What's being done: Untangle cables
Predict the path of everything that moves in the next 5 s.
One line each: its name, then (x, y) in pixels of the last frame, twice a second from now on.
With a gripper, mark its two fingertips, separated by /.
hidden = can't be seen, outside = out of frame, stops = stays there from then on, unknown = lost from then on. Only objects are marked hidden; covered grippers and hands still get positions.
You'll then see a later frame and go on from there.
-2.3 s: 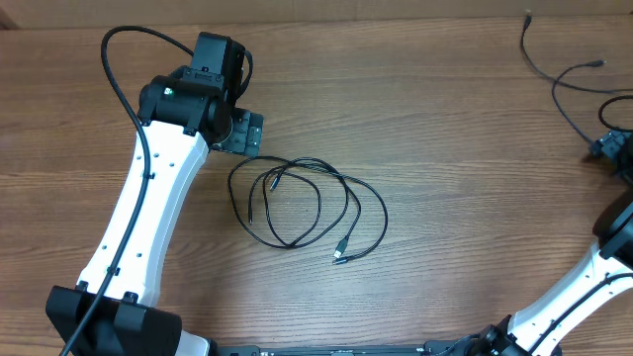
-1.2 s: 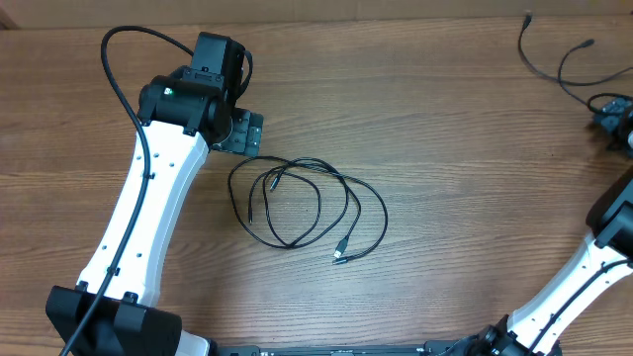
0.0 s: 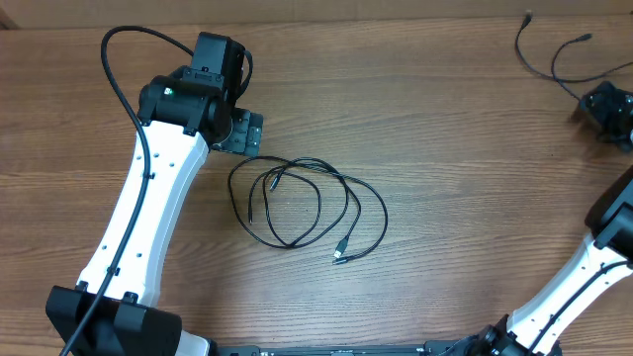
robot's right gripper: (589, 99)/(619, 130) (593, 102)/(626, 136) (519, 86)/(557, 111) (392, 121)/(435, 126) (313, 170)/(355, 164) (305, 189)/(343, 184) (284, 215)/(322, 207) (263, 228)/(300, 217) (255, 223)/(293, 213) (257, 236)/(290, 229) (262, 220)/(283, 214)

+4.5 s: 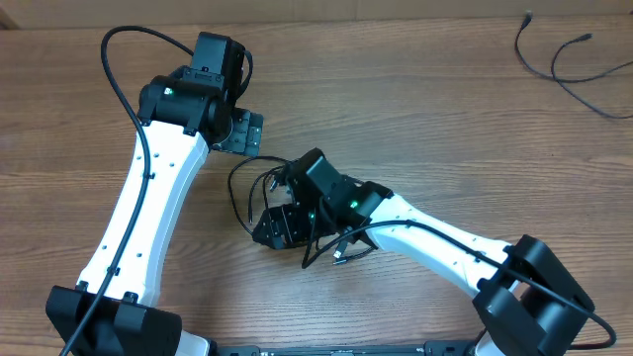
black cable with large USB plug: (300, 201) (300, 201) (301, 200) (305, 198) (346, 169) (429, 151) (463, 168) (502, 187) (531, 192) (556, 181) (580, 171)
robot's right gripper: (257, 236)/(289, 228) (262, 219)/(282, 213) (267, 217)/(276, 214) (282, 218)/(282, 218) (362, 143)/(362, 143) (423, 139)/(423, 139) (499, 147)/(499, 147) (512, 133)/(512, 133) (604, 138)/(604, 138) outside outside

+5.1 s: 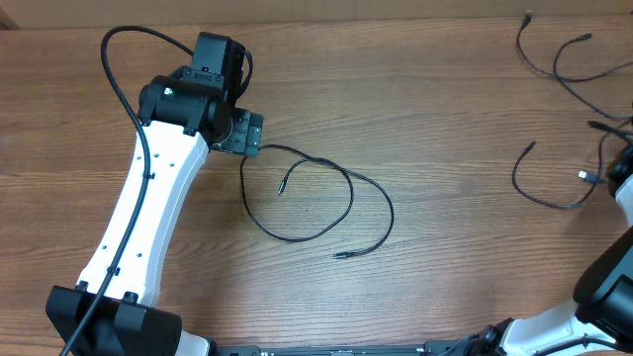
black cable with large USB plug: (584, 169) (582, 168) (582, 168) (582, 168) (582, 168) (578, 160) (574, 150) stops
robot's right gripper: outside (614, 145)/outside (568, 179)/(588, 225) (549, 191)/(567, 236) (540, 189)/(556, 232) (555, 162)/(568, 203) (577, 138)/(583, 160) (621, 88)/outside (598, 110)/(612, 146) (603, 132)/(631, 171) (532, 177)/(573, 208)

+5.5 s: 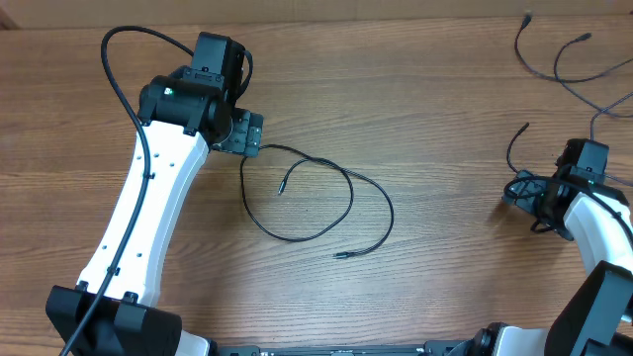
black cable with large USB plug: (578, 151) (578, 151) (578, 151) (580, 140) (584, 122) (587, 114) stops
robot's right gripper: (514, 193)/(556, 219) (508, 196)/(550, 221) (511, 184)/(552, 209) (523, 165)/(557, 187) (534, 143)/(567, 163) (539, 130)/(575, 152) (522, 151)/(560, 176) (483, 145)/(518, 169) (360, 196)/(399, 192) (300, 244)/(333, 219) (270, 265)/(299, 236)

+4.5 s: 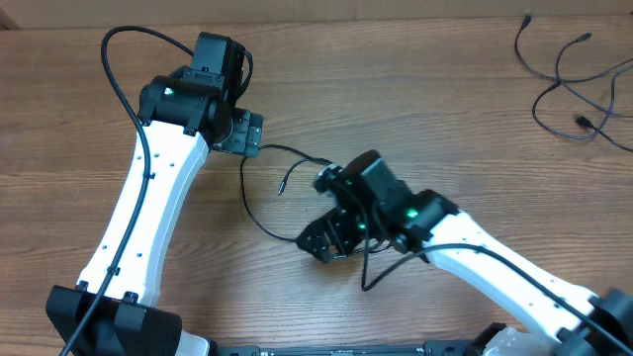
black cable with silver plugs: (315, 197) (315, 197) (315, 197) (315, 197) (343, 200) (412, 207) (476, 226) (529, 253) (559, 258) (570, 250) (590, 245)
robot's right gripper: (300, 244)/(333, 219) (270, 265)/(299, 236) (264, 255)/(293, 225) (264, 248)/(285, 224) (275, 238)/(275, 238) (359, 204)/(359, 204) (441, 206)/(441, 206) (513, 220)/(513, 220) (563, 204)/(563, 204) (601, 177)/(601, 177) outside

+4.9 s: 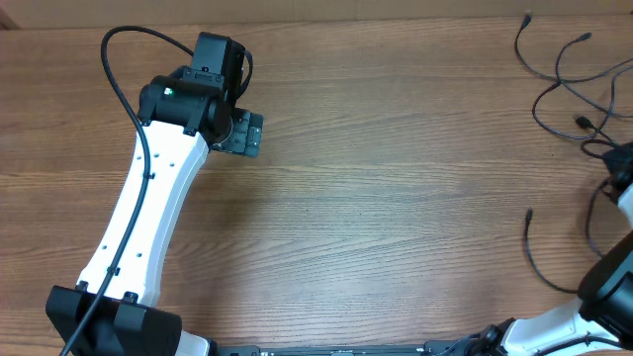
black cable with silver plugs: (586, 245) (607, 245) (602, 239) stops
robot's left gripper: (191, 129)/(246, 138) (191, 129)/(246, 138) (191, 129)/(246, 138) (191, 129)/(246, 138) (191, 129)/(246, 138) (191, 129)/(246, 138) (191, 129)/(246, 138) (191, 129)/(246, 138) (185, 126)/(242, 135) (150, 128)/(218, 133) (115, 160)/(192, 162)
robot's right gripper: outside outside (622, 150)/outside (587, 122)/(624, 166) (495, 140)/(536, 171) (488, 141)/(527, 173) stops

